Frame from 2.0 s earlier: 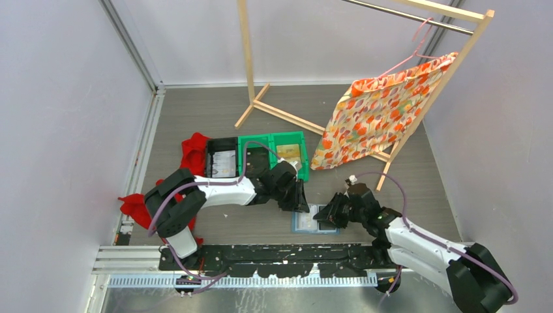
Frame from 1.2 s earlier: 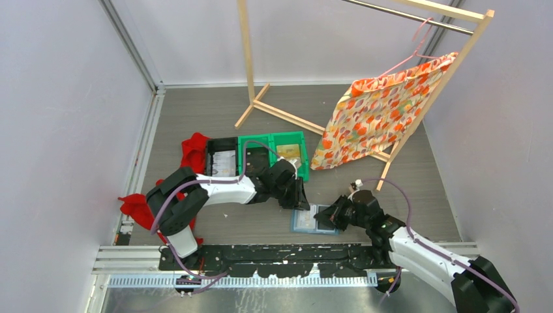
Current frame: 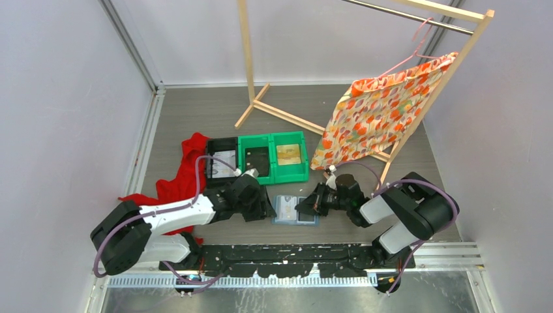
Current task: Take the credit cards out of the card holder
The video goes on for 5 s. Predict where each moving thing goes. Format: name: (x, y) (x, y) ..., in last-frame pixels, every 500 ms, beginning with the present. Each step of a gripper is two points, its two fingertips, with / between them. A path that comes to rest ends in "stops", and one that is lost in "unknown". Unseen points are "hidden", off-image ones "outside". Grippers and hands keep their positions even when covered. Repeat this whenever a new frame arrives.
white credit card: (288, 209) (288, 209) (289, 208) (289, 208) (289, 208) (289, 208) (289, 208) (290, 208) (294, 210) (298, 212) (304, 214)
robot's left gripper: (265, 217)/(275, 214) (274, 210)/(282, 207) (278, 208)/(279, 207) (276, 207)/(277, 207) (272, 210)/(272, 210) (272, 210)/(273, 209) (273, 210)/(273, 210) (272, 210)/(273, 210) (272, 210)/(273, 210) (271, 211)/(272, 210) (265, 212)/(266, 211)
robot's right gripper: (296, 207)/(296, 207) (295, 207)/(295, 207) (295, 208)/(295, 208) (297, 210)/(297, 211) (299, 209)/(300, 210) (297, 207)/(301, 210) (296, 205)/(297, 206) (298, 206)/(298, 206) (302, 207)/(302, 207) (307, 211)/(307, 211) (311, 212)/(311, 212)

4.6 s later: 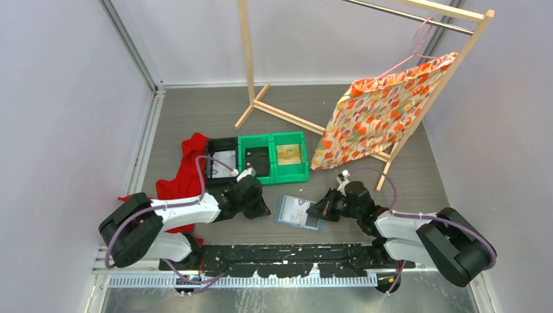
robot's left gripper: (268, 212)/(269, 211) (265, 212)/(266, 212) (264, 211)/(265, 211) (267, 209)/(268, 208) (267, 209)/(268, 209) (268, 210)/(269, 209) (284, 221)/(294, 219) (295, 226)/(305, 224) (301, 226)/(307, 224) (304, 224)/(304, 224) (292, 220)/(293, 220)
robot's right gripper: (308, 211)/(308, 211) (313, 213)/(313, 213) (317, 216)/(317, 217) (316, 219)/(316, 219) (312, 214)/(314, 216) stops

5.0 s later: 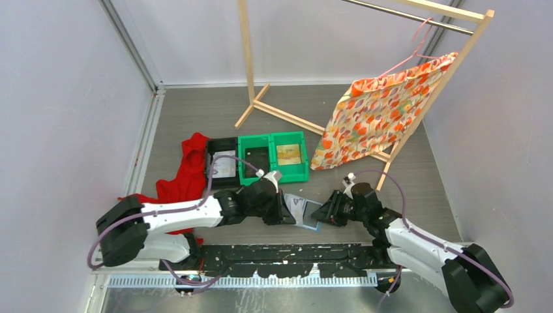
white credit card: (295, 209) (255, 180) hidden hidden hidden (224, 162) hidden hidden (226, 163) stops
robot's left gripper: (294, 221)/(294, 221) (257, 192)/(258, 192) (219, 174)/(220, 173) (225, 159)/(225, 158) (228, 165)/(228, 165) (233, 173)/(234, 168) (229, 171)/(230, 163) (264, 172)/(271, 169) (301, 206)/(308, 206) (306, 211)/(313, 210) (302, 214)/(309, 214)
robot's right gripper: (312, 215)/(317, 218) (314, 211)/(319, 213) (314, 210)/(320, 212) (315, 212)/(321, 214) (316, 213)/(323, 216) (316, 213)/(323, 216) (316, 212)/(323, 215) (318, 205)/(325, 208) (314, 205)/(319, 208) (314, 209)/(319, 213) (318, 210)/(323, 213)

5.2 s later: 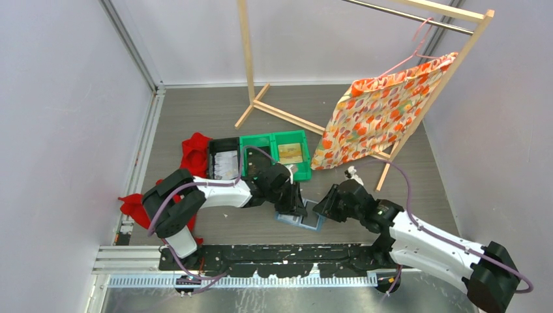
blue card holder: (301, 212) (300, 212) (300, 212) (299, 212) (297, 211) (296, 211) (291, 210) (288, 210) stops
robot's left gripper: (300, 214)/(306, 213) (300, 213)/(304, 212) (303, 212)/(308, 211) (301, 212)/(306, 211) (300, 212)/(305, 211) (299, 213)/(304, 212) (293, 212)/(299, 210) (288, 210)/(294, 209) (287, 208)/(293, 207) (289, 207)/(295, 206) (286, 207)/(290, 206)
robot's right gripper: (314, 209)/(320, 212) (314, 211)/(319, 214) (319, 213)/(325, 216) (317, 212)/(322, 214) (315, 214)/(319, 216) (314, 214)/(315, 215) (310, 212)/(310, 212) (306, 210)/(306, 210) stops

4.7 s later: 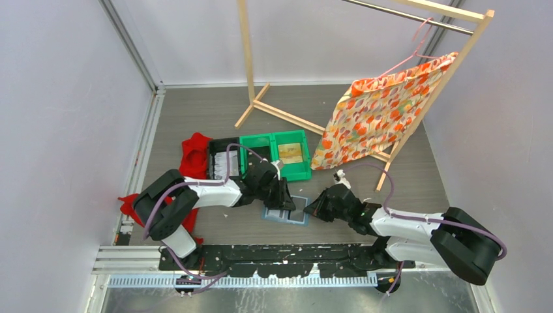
robot's left gripper: (288, 207)/(294, 206) (285, 206)/(288, 205) (283, 206)/(283, 206) (280, 204)/(280, 204) (279, 205)/(280, 205) (279, 205)/(280, 205) (276, 205)/(280, 204) (276, 208)/(281, 206) (277, 204)/(283, 203) stops
robot's right gripper: (306, 210)/(306, 210) (302, 210)/(302, 210) (299, 209)/(299, 209) stops

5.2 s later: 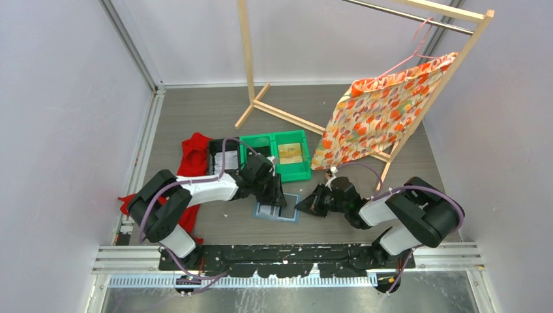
robot's left gripper: (278, 204)/(285, 203) (278, 204)/(285, 204) (278, 204)/(286, 205) (279, 205)/(284, 204) (278, 205)/(280, 205) (277, 206)/(279, 206) (277, 206)/(281, 205) (272, 204)/(277, 202) (272, 204)/(277, 202) (260, 203)/(266, 201) (258, 202)/(263, 200)

